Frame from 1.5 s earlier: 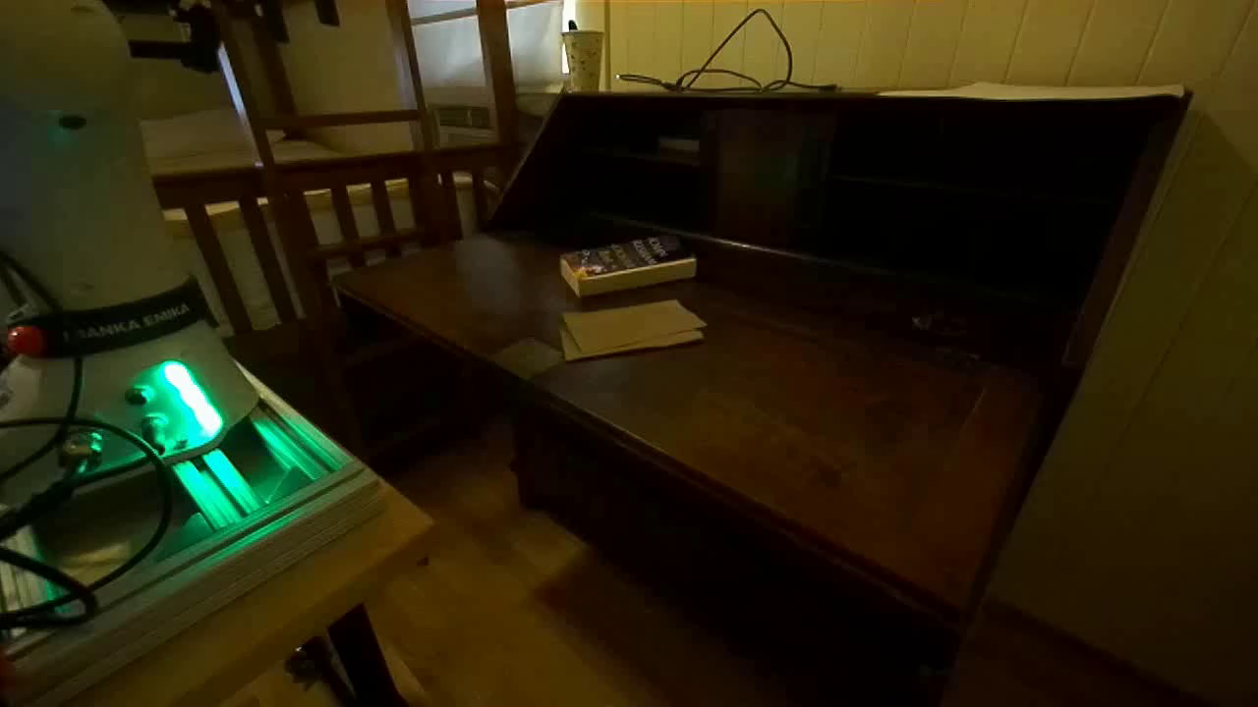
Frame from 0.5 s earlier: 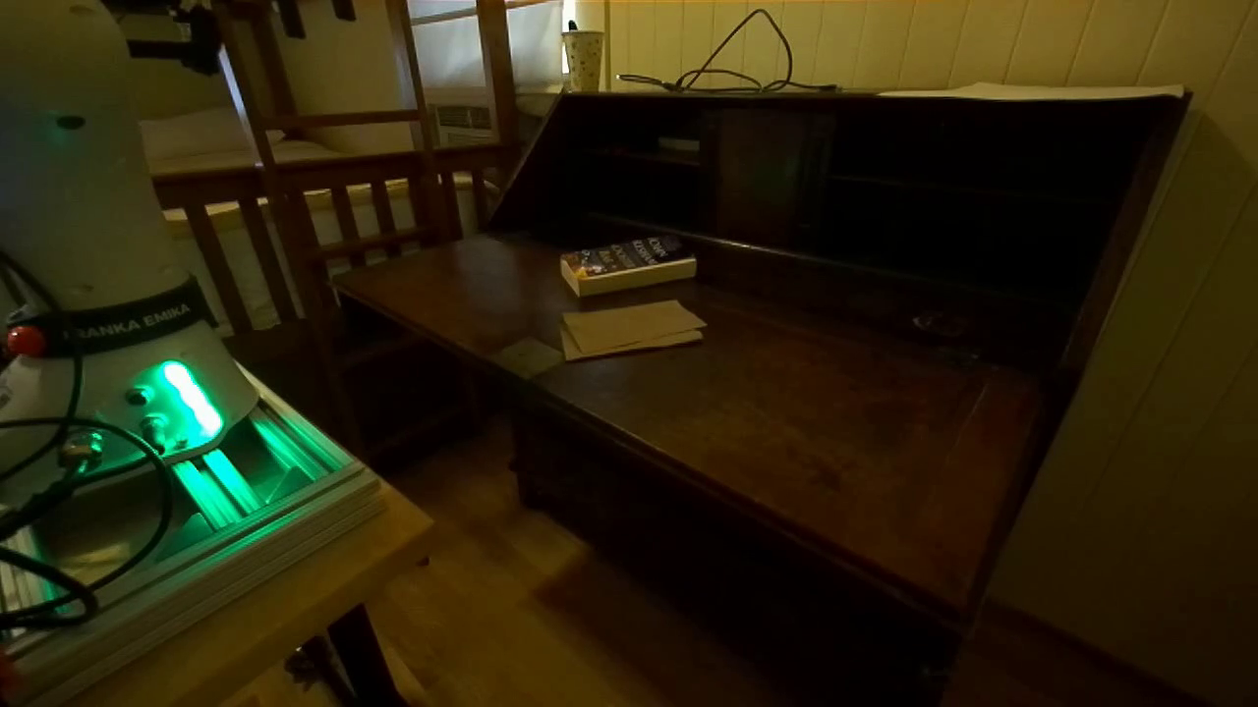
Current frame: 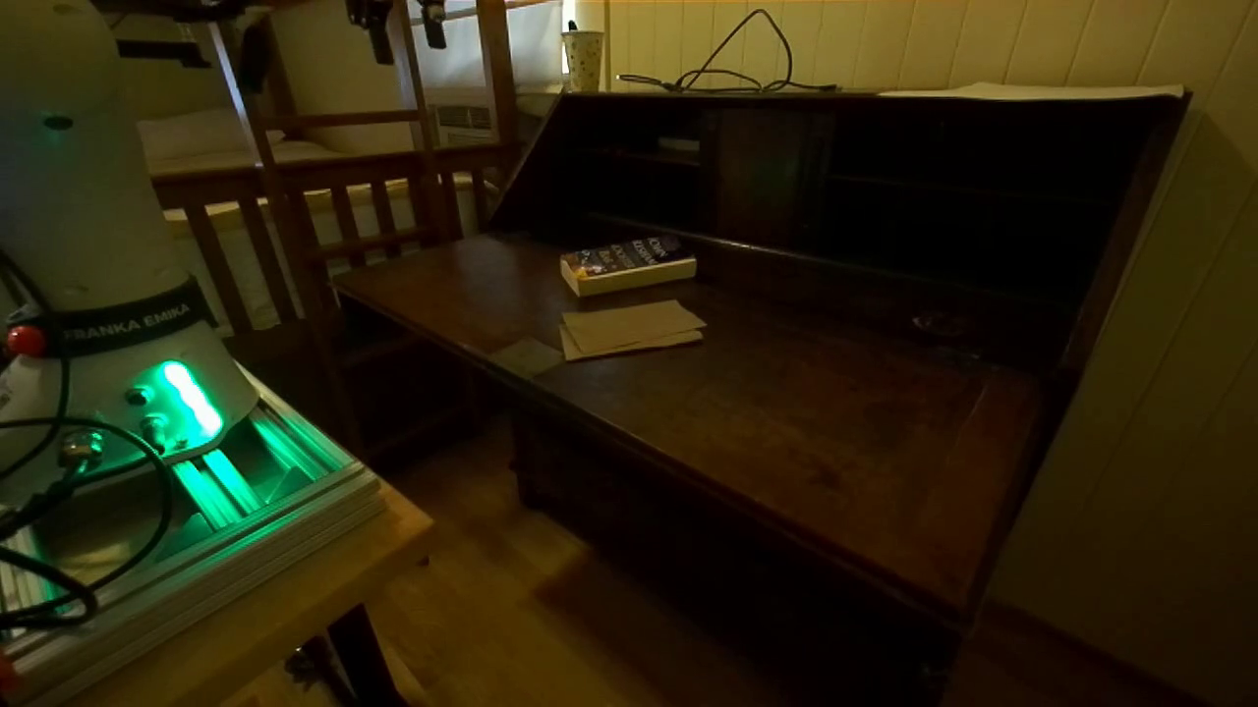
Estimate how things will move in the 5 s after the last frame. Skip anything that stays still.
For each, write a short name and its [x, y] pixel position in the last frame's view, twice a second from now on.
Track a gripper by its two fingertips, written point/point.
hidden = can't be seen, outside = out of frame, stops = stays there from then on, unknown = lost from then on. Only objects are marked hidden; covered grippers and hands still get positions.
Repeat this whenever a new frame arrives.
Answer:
gripper: [458, 50]/[411, 64] [489, 90]/[442, 81] [524, 101]/[480, 91] [583, 138]/[545, 117] [605, 152]/[570, 129] [648, 202]/[618, 184] [648, 245]/[626, 233] [653, 255]/[632, 244] [652, 270]/[632, 259] [656, 272]/[636, 262] [651, 265]/[628, 254]

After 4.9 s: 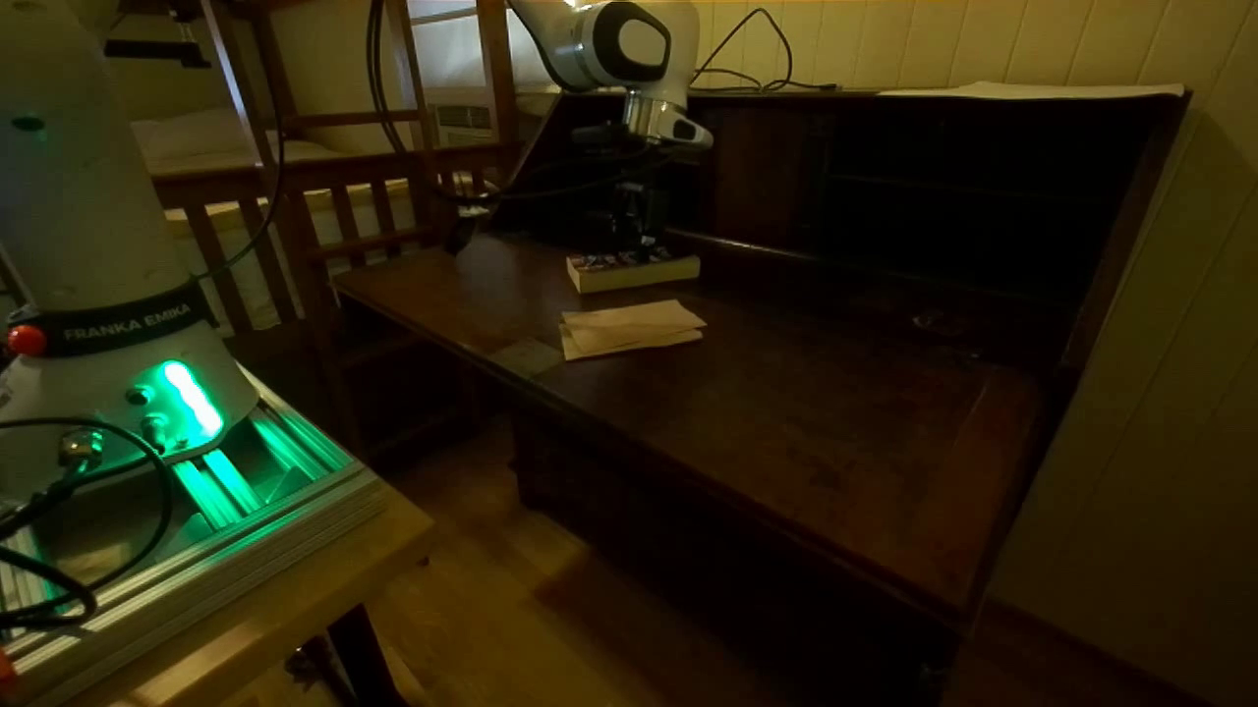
paperback book: [631, 265] [631, 265] [631, 265] [631, 265] [631, 265] [631, 265] [631, 265] [631, 265] [631, 265] [583, 255] [530, 252]
gripper: [655, 268]/[634, 257] [608, 223]/[574, 211] [620, 198]/[566, 184] [620, 198]/[561, 178] [668, 195]/[607, 194] [666, 237]/[608, 235] [676, 251]/[620, 250] [673, 253]/[617, 252] [670, 264]/[616, 265] [624, 263]/[575, 261] [560, 253]/[517, 244]

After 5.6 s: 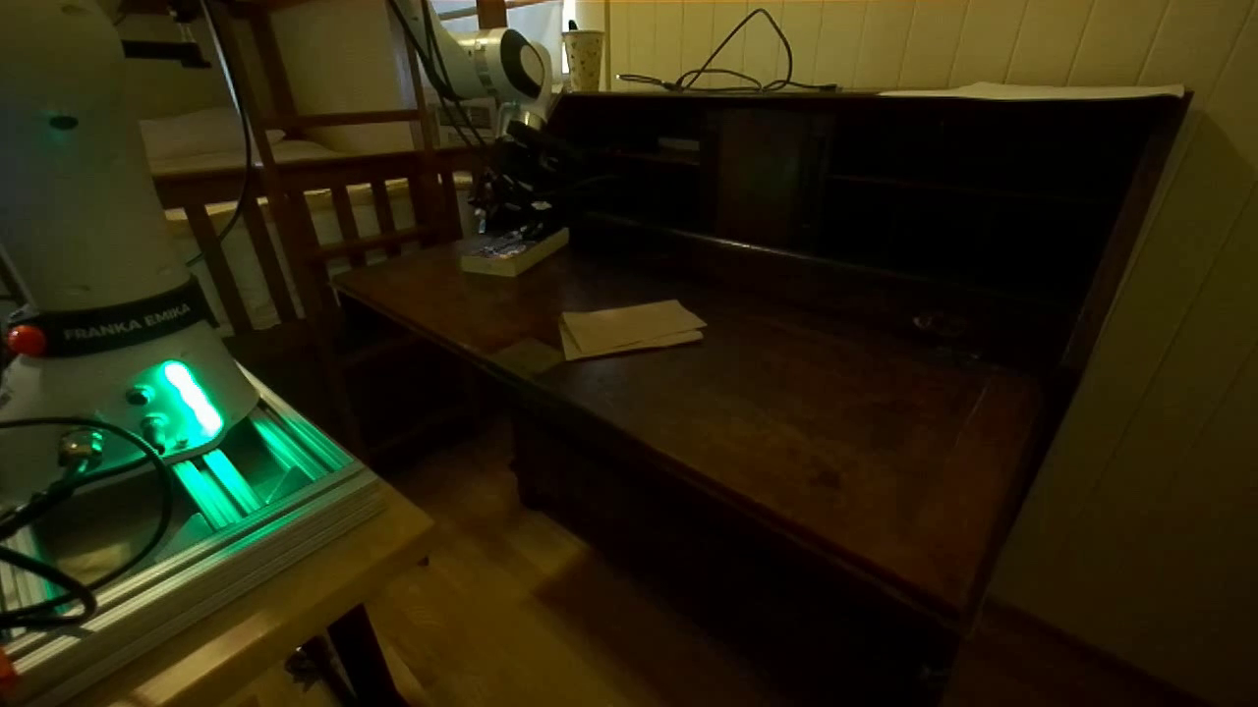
paperback book: [513, 249] [513, 249] [503, 248] [476, 244] [454, 240] [450, 238] stops
gripper: [546, 248]/[503, 235] [546, 248]/[503, 235] [533, 248]/[489, 233] [503, 240]/[462, 218] [485, 231]/[446, 208] [482, 228]/[444, 204] [470, 223]/[432, 200] [447, 187]/[402, 171] [427, 168]/[379, 160] [440, 170]/[397, 172] [453, 181]/[414, 184]

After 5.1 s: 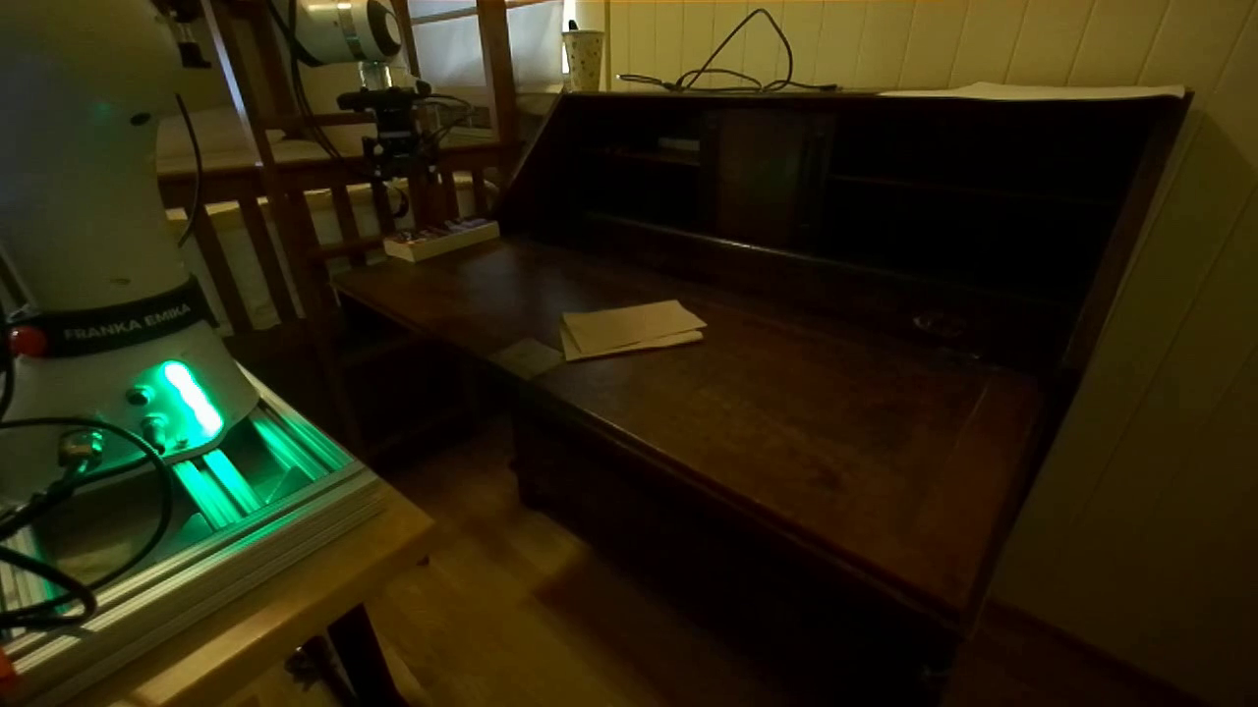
gripper: [452, 181]/[413, 184] [452, 181]/[413, 184] [449, 186]/[414, 190] [441, 193]/[417, 205] [442, 196]/[420, 209] [443, 198]/[421, 211] [446, 209]/[430, 227] [449, 209]/[436, 234] [450, 217]/[439, 245] [450, 218]/[440, 247] [452, 227]/[445, 257]

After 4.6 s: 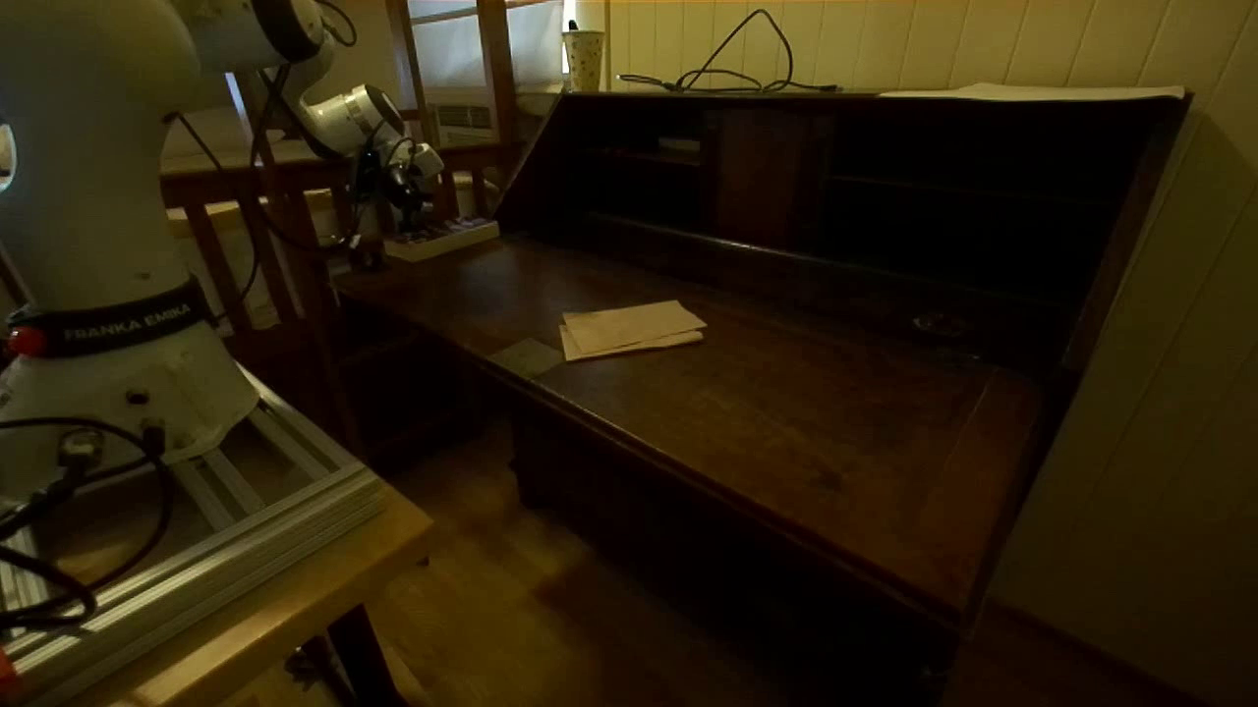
paperback book: [440, 238] [440, 238] [439, 234] [435, 226] [431, 206] [433, 177] [434, 149] [435, 136] [432, 100] [436, 67] [444, 43]
gripper: [450, 219]/[441, 248] [453, 229]/[446, 258] [451, 230]/[448, 246] [448, 221]/[446, 232] [449, 199]/[445, 205] [452, 169]/[447, 173] [454, 147]/[450, 150] [454, 137]/[451, 140] [451, 114]/[450, 116] [449, 56]/[453, 55] [461, 51]/[464, 48]

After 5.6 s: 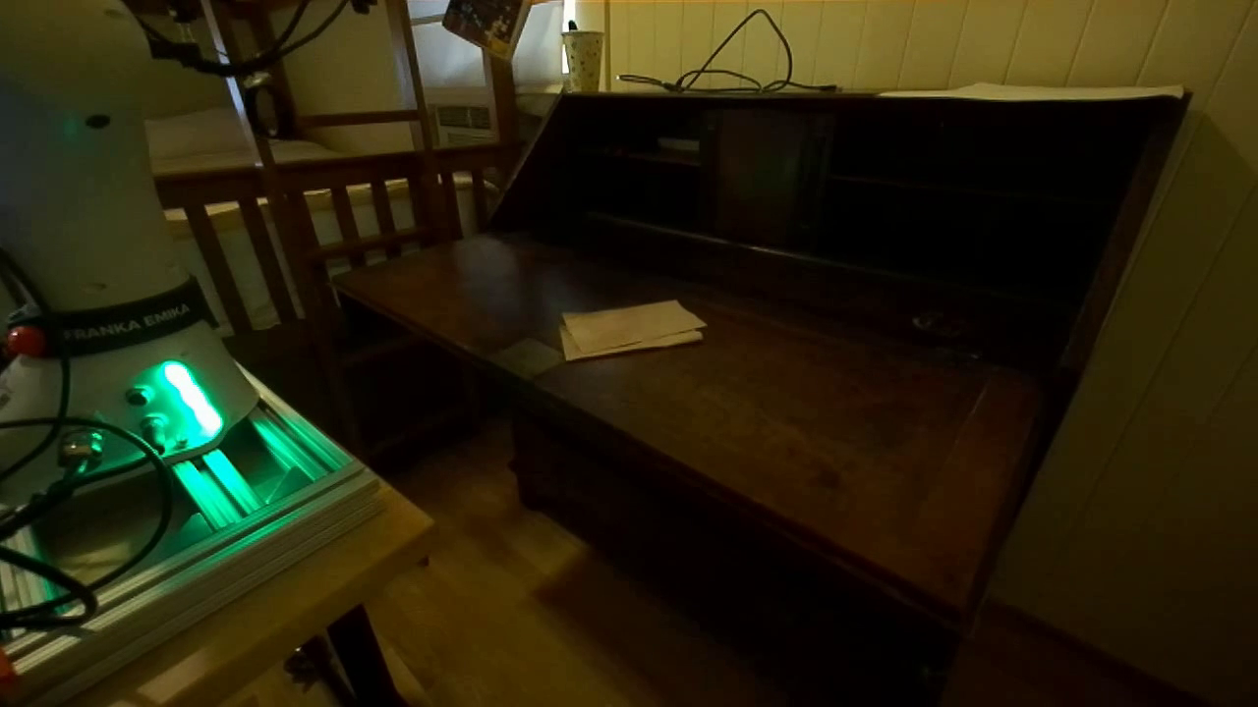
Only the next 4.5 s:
paperback book: [491, 8] [512, 3] hidden hidden hidden hidden [607, 0] [591, 0] [573, 1] [576, 4]

